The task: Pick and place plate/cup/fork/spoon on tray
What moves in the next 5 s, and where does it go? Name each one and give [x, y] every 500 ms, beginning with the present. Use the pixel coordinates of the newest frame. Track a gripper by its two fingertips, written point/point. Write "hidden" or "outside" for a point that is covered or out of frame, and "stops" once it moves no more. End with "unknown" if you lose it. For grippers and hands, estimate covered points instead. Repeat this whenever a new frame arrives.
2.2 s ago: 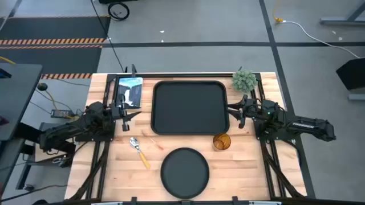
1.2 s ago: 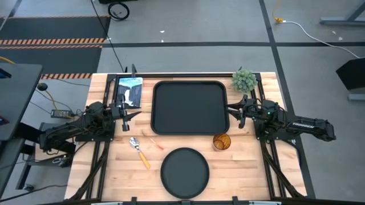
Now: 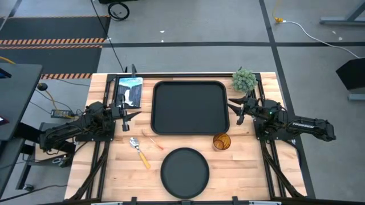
robot's left gripper: [141, 108]/[142, 111] [141, 108]/[141, 111] [141, 108]/[141, 111] [139, 106]/[139, 109] [135, 98]/[135, 102] stops
robot's right gripper: [227, 104]/[228, 100] [229, 100]/[230, 97] [227, 102]/[227, 99] [219, 103]/[220, 99] [210, 112]/[211, 108] [211, 123]/[213, 116] [217, 133]/[218, 125] [221, 140]/[222, 129] [221, 139]/[221, 130] stops

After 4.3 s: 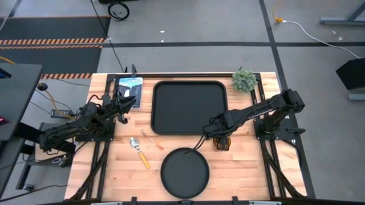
amber cup: [221, 142] [221, 142] [221, 142] [221, 140] [221, 136] [214, 118] [211, 94] [213, 87] [218, 84] stops
robot's right gripper: [221, 139]/[222, 130] [221, 139]/[221, 131] [221, 138]/[221, 134] [222, 137]/[222, 137] [222, 134]/[222, 134] [215, 109]/[215, 109] [213, 87]/[213, 87] [216, 81]/[216, 81] [221, 80]/[221, 80] [220, 81]/[222, 80] [219, 77]/[222, 73]

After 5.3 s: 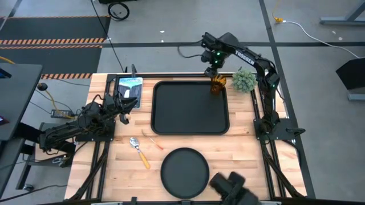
round black plate: [185, 173] [185, 173] [185, 173] [185, 173] [185, 173] [186, 172] [187, 169] [188, 167] [192, 150] [196, 124] [198, 112]
robot's right gripper: [210, 76]/[214, 71] [191, 91]/[192, 84] [181, 118]/[182, 111] [185, 141]/[186, 133] [187, 150]/[187, 143] [188, 152]/[189, 146] [190, 152]/[190, 148] [190, 149]/[190, 149] [187, 130]/[187, 130] [189, 104]/[189, 104] [190, 92]/[190, 92]

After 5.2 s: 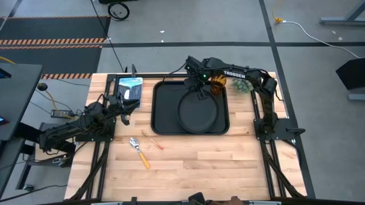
robot's left gripper: [139, 100]/[140, 103] [139, 100]/[140, 103] [140, 101]/[140, 104] [142, 108]/[142, 111] [147, 114]/[148, 116] [147, 123]/[148, 124] [148, 131]/[151, 131] [147, 139]/[151, 139] [150, 142]/[156, 142] [150, 144]/[155, 144] [151, 148]/[152, 148]
robot's right gripper: [191, 93]/[191, 92] [194, 95]/[193, 92] [197, 95]/[196, 91] [180, 101]/[180, 97] [181, 108]/[181, 104] [180, 103]/[182, 98] [182, 90]/[184, 86] [183, 102]/[184, 98] [183, 113]/[183, 108] [182, 117]/[182, 112] [182, 118]/[182, 113]

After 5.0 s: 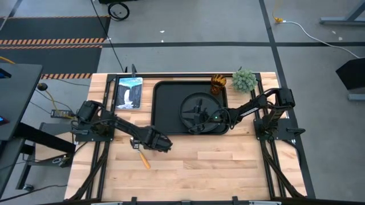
robot's left gripper: [151, 148]/[152, 148] [146, 155]/[146, 155] [161, 137]/[161, 137] [172, 119]/[172, 119] [174, 117]/[174, 117] [175, 114]/[175, 114] [173, 114]/[174, 114] [168, 115]/[172, 115] [161, 118]/[164, 119] [151, 137]/[155, 137] [140, 146]/[146, 146]
robot's right gripper: [182, 118]/[182, 113] [182, 118]/[182, 113] [183, 114]/[184, 109] [189, 106]/[190, 102] [190, 109]/[191, 104] [190, 111]/[191, 106] [190, 115]/[190, 110] [190, 118]/[190, 113] stops

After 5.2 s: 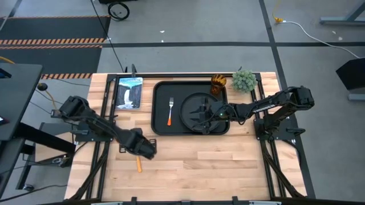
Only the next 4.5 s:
spoon with yellow handle: [137, 154] [137, 154] [137, 154] [139, 153] [142, 147] [150, 126] [163, 110] [169, 106] [165, 109] [163, 109]
robot's left gripper: [139, 148]/[145, 147] [135, 153]/[141, 152] [135, 156]/[141, 155] [138, 156]/[140, 155] [141, 150]/[143, 149] [150, 129]/[152, 129] [162, 111]/[164, 111] [170, 104]/[171, 104] [163, 111]/[165, 111] [162, 109]/[164, 110]

